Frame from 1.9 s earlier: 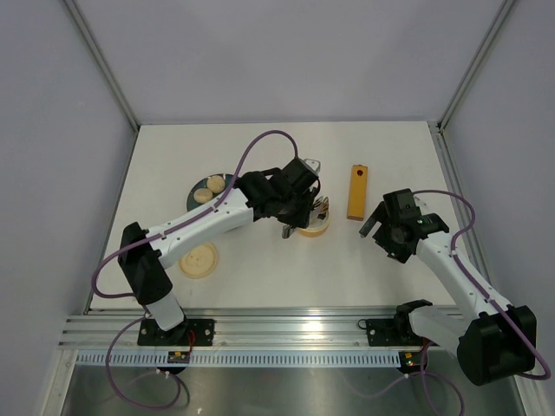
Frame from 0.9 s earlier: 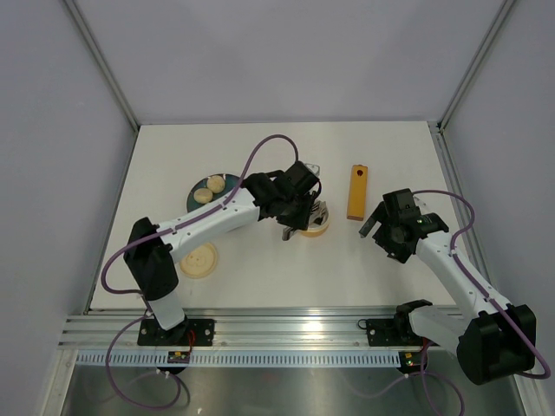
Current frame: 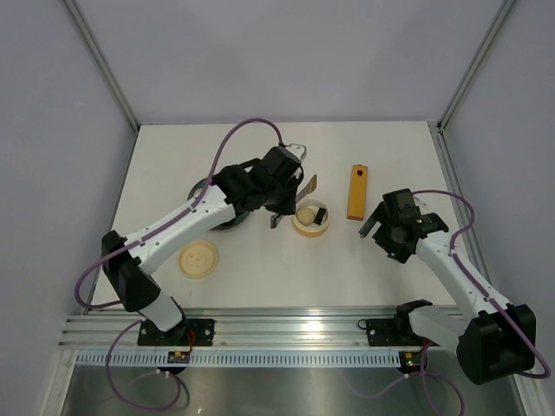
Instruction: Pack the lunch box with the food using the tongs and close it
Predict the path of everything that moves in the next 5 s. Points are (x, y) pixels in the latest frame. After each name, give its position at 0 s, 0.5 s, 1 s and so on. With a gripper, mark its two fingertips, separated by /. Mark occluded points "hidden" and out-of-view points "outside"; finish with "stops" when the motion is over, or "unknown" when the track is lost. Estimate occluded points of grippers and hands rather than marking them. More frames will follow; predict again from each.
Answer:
metal tongs: (292, 199) (271, 170) (278, 165) stops
round cream lid with orange tab: (199, 259) (199, 259) (199, 259) (199, 259) (199, 259) (199, 259) (199, 259) (198, 260) (205, 258) (272, 222) (299, 203)
robot's left gripper: (292, 207)/(293, 207) (268, 173)/(271, 173) (279, 162)/(284, 162) (267, 165)/(290, 166) (248, 165)/(274, 165) (221, 192)/(247, 191) (207, 258)/(221, 256) (215, 257)/(221, 256) (223, 253)/(223, 253) (280, 222)/(280, 222) (295, 196)/(295, 196)
robot's right gripper: (363, 236)/(388, 254) (363, 236)/(388, 254) (366, 238)/(391, 256) (366, 239)/(392, 257) (365, 239)/(390, 257) (362, 236)/(387, 254) (361, 235)/(387, 252) (362, 236)/(387, 253) (364, 236)/(389, 254) (352, 224)/(376, 240) (331, 222)/(349, 226)

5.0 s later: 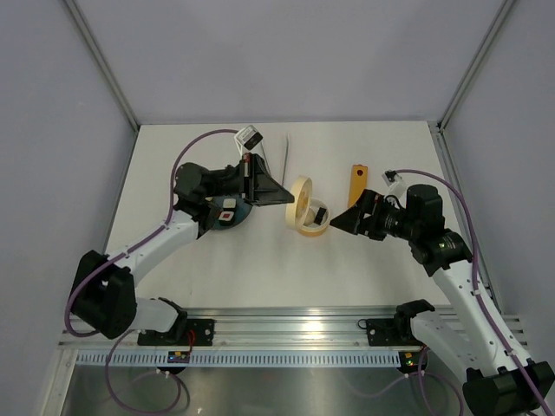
round cream lid with orange tab: (299, 203) (301, 201) (296, 202) (288, 207) (284, 210) (285, 209) (294, 208) (303, 206) (310, 205) stops
robot's left gripper: (295, 197)/(294, 197) (297, 197)/(297, 196) (297, 196)/(297, 196) (296, 199)/(296, 198) (296, 198)/(296, 198) (296, 196)/(296, 196) (276, 197)/(295, 185) (252, 213)/(276, 222) (280, 217)/(299, 240) (301, 205)/(317, 224) (304, 202)/(316, 215)
robot's right gripper: (332, 222)/(349, 226) (331, 218)/(347, 220) (336, 209)/(360, 212) (298, 222)/(324, 217) (283, 218)/(305, 217) (287, 215)/(293, 215) (302, 214)/(308, 216) (325, 201)/(331, 204) (314, 194)/(320, 198) (312, 195)/(317, 200) (309, 195)/(314, 200)

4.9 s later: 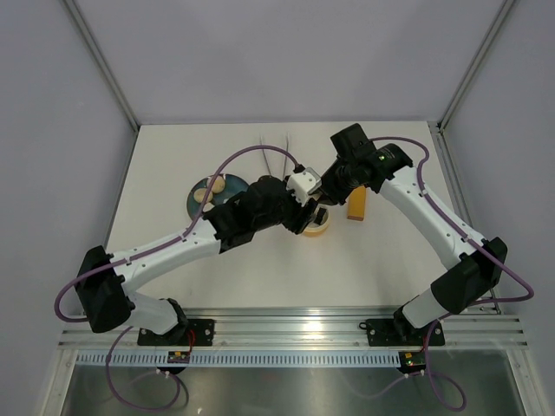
round cream lid with orange tab: (310, 205) (310, 205) (310, 205) (310, 205) (310, 203) (303, 191) (319, 202) (316, 205) stops
robot's left gripper: (304, 203)/(316, 216) (298, 201)/(310, 213) (300, 205)/(305, 211) (300, 207)/(306, 213) (302, 209)/(306, 214) (292, 198)/(296, 201) (307, 203)/(309, 202) (305, 202)/(307, 199) (300, 208)/(302, 206) stops
robot's right gripper: (310, 195)/(315, 200) (310, 194)/(314, 199) (311, 194)/(315, 199) (309, 194)/(314, 199) (309, 194)/(317, 203) (324, 176)/(344, 201) (370, 202)/(393, 227) (371, 210)/(395, 234) (370, 210)/(394, 234) stops

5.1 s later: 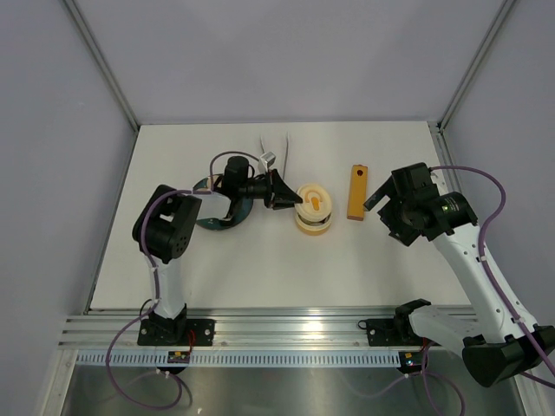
robot's left gripper: (301, 203)/(302, 200) (303, 196)/(304, 193) (303, 201)/(304, 198) (302, 205)/(303, 202) (303, 208)/(303, 205) (302, 212)/(303, 208) (300, 215)/(303, 207) (297, 215)/(304, 203) (293, 216)/(302, 204) (280, 222)/(294, 210) (290, 192)/(314, 193)
robot's right gripper: (367, 208)/(391, 232) (365, 208)/(389, 232) (364, 210)/(388, 233) (364, 210)/(388, 233) (365, 210)/(388, 233) (365, 210)/(389, 233) (366, 211)/(390, 234) (366, 211)/(389, 234) (360, 210)/(384, 233) (355, 215)/(378, 237) (353, 219)/(377, 239)

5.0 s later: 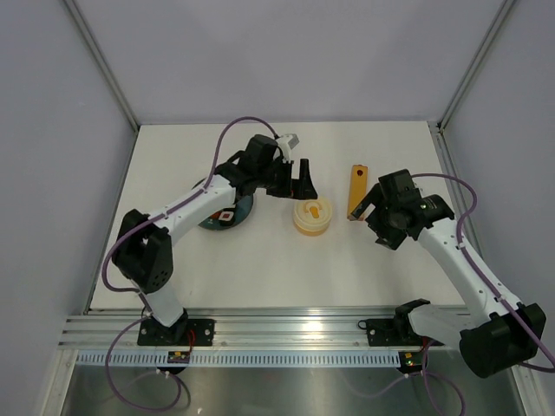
robot's left gripper: (292, 193)/(316, 196) (285, 218)/(309, 221) (297, 200)/(323, 208) (297, 208)/(322, 216) (294, 205)/(320, 215) (301, 202)/(326, 213) (301, 207)/(323, 218) (293, 187)/(311, 194) (242, 195)/(260, 195) (255, 201)/(271, 199) (272, 208)/(284, 204)
robot's right gripper: (353, 218)/(377, 239) (357, 220)/(381, 240) (358, 220)/(382, 241) (359, 222)/(384, 243) (359, 222)/(384, 243) (359, 222)/(384, 243) (359, 222)/(384, 243) (340, 219)/(366, 228) (307, 209)/(330, 205) (308, 209)/(330, 205) (305, 213)/(325, 209)

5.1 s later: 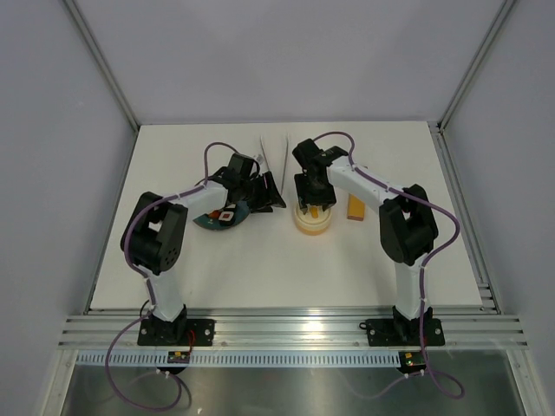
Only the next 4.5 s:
round cream lid with orange tab: (312, 211) (311, 211) (307, 211) (306, 211) (305, 211) (306, 213) (308, 215) (307, 219) (308, 233) (308, 234)
round yellow lunch box: (312, 217) (311, 215) (307, 216) (306, 216) (305, 216) (306, 218) (308, 220) (307, 224) (308, 239) (308, 239)
robot's left gripper: (273, 209)/(285, 205) (279, 204)/(288, 200) (275, 207)/(283, 203) (279, 203)/(289, 201) (282, 201)/(296, 202) (282, 208)/(297, 209) (289, 214)/(296, 214) (290, 213)/(291, 213) (292, 224)/(293, 224) (291, 225)/(292, 225)
robot's right gripper: (306, 212)/(323, 210) (307, 209)/(323, 210) (317, 209)/(323, 211) (324, 199)/(333, 200) (324, 209)/(325, 209) (326, 212)/(326, 212) (327, 214)/(327, 214) (326, 215)/(326, 215) (315, 205)/(335, 209) (308, 224)/(316, 225)

